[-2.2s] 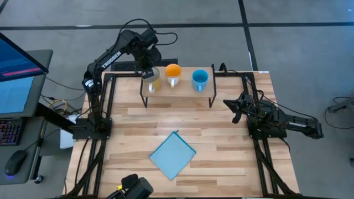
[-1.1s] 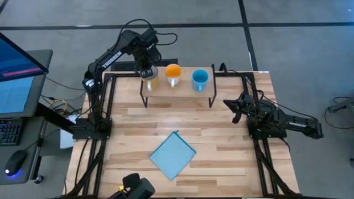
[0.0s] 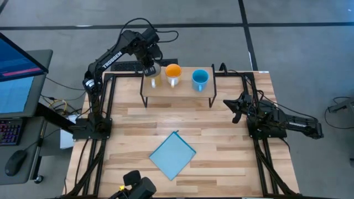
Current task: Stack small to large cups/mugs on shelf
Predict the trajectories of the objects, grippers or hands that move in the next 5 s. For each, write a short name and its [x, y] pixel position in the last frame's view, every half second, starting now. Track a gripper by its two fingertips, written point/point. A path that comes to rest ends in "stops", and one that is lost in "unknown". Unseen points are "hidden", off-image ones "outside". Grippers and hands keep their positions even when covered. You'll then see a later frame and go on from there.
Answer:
robot's left gripper: [150, 65]/[151, 66] [151, 65]/[151, 66] [151, 66]/[152, 67] [152, 67]/[152, 68] [152, 67]/[152, 68] [152, 66]/[153, 70] [151, 65]/[153, 70] [151, 64]/[152, 70] [150, 61]/[152, 69] [152, 54]/[156, 64] [149, 36]/[155, 47]

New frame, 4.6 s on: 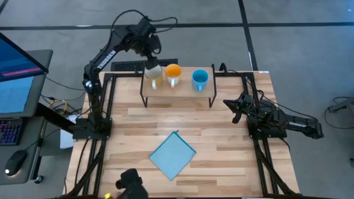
blue mug: [200, 80] [200, 80] [200, 80] [200, 80] [200, 80] [199, 80] [197, 80] [196, 80] [196, 80] [194, 78] [193, 77]
robot's left gripper: [152, 51]/[156, 61] [148, 33]/[153, 45] [145, 35]/[148, 48] [139, 50]/[143, 62] [134, 56]/[138, 67] [134, 57]/[139, 68] [133, 57]/[138, 68] [134, 58]/[139, 69] stops
robot's right gripper: [223, 101]/[223, 100] [224, 100]/[224, 100] [227, 95]/[227, 94] [217, 91]/[217, 90] [212, 83]/[212, 83] [209, 81]/[209, 81] [205, 81]/[205, 80] [205, 84]/[205, 83] [204, 84]/[204, 84] [199, 86]/[199, 86] [198, 82]/[198, 82]

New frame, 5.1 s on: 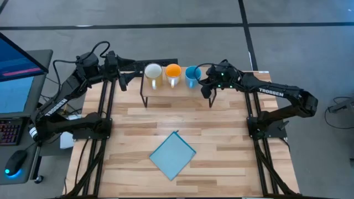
robot's left gripper: [134, 60]/[139, 70] [134, 60]/[139, 70] [134, 60]/[139, 70] [134, 60]/[139, 70] [134, 60]/[139, 70] [133, 63]/[138, 72] [131, 60]/[137, 70] [132, 63]/[138, 72] [124, 73]/[130, 82] [126, 77]/[131, 85] [121, 74]/[127, 80]
robot's right gripper: [198, 82]/[198, 82] [199, 81]/[199, 80] [198, 80]/[199, 80] [198, 81]/[198, 80] [199, 82]/[199, 82] [210, 76]/[210, 76] [229, 69]/[229, 69] [232, 69]/[232, 68] [237, 77]/[237, 77] [234, 87]/[234, 86] [236, 88]/[236, 87]

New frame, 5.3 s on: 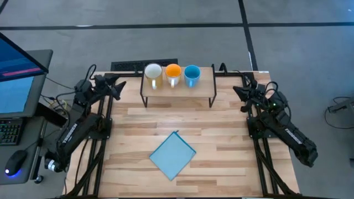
robot's right gripper: [234, 87]/[234, 86] [230, 88]/[231, 88] [230, 89]/[230, 88] [230, 88]/[230, 87] [234, 85]/[234, 84] [230, 88]/[230, 88] [227, 92]/[228, 91] stops

